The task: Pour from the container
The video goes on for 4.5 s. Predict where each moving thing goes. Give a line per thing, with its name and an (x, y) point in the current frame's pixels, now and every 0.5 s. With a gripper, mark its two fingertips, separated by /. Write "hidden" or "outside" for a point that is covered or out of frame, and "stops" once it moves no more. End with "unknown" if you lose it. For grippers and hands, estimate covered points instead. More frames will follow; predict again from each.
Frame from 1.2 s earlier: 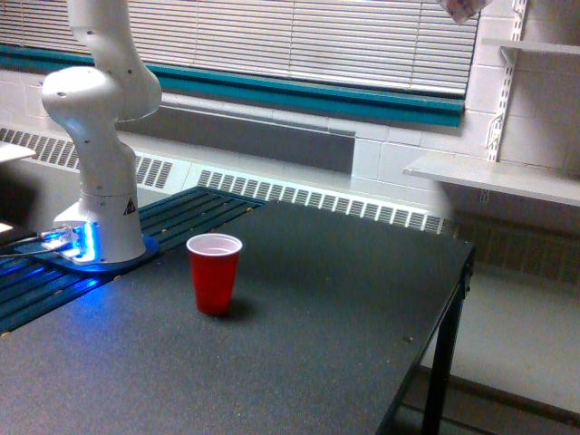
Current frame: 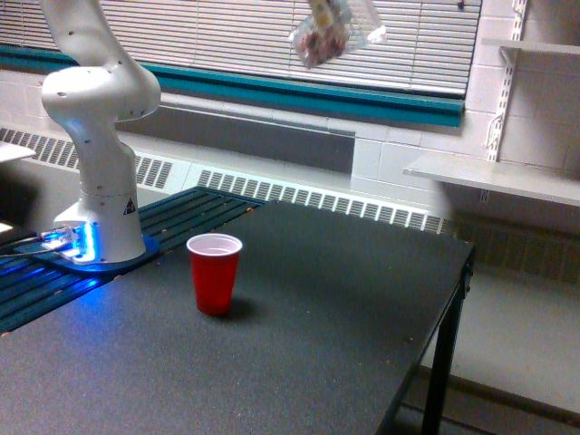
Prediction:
clear plastic cup: (336, 30) (291, 109) (246, 170) (214, 186) (200, 172) (186, 160) (174, 148) (168, 146) (167, 151) (166, 157)
red and white candies: (323, 44) (277, 121) (231, 180) (198, 194) (184, 181) (172, 168) (165, 157) (160, 154) (160, 161) (186, 188)
white robot gripper: (324, 26)/(342, 20) (281, 108)/(297, 100) (235, 172)/(252, 163) (200, 188)/(219, 179) (185, 173)/(207, 165) (169, 159)/(193, 153) (157, 146)/(182, 142) (152, 144)/(176, 140) (151, 150)/(175, 144) (151, 155)/(174, 150)

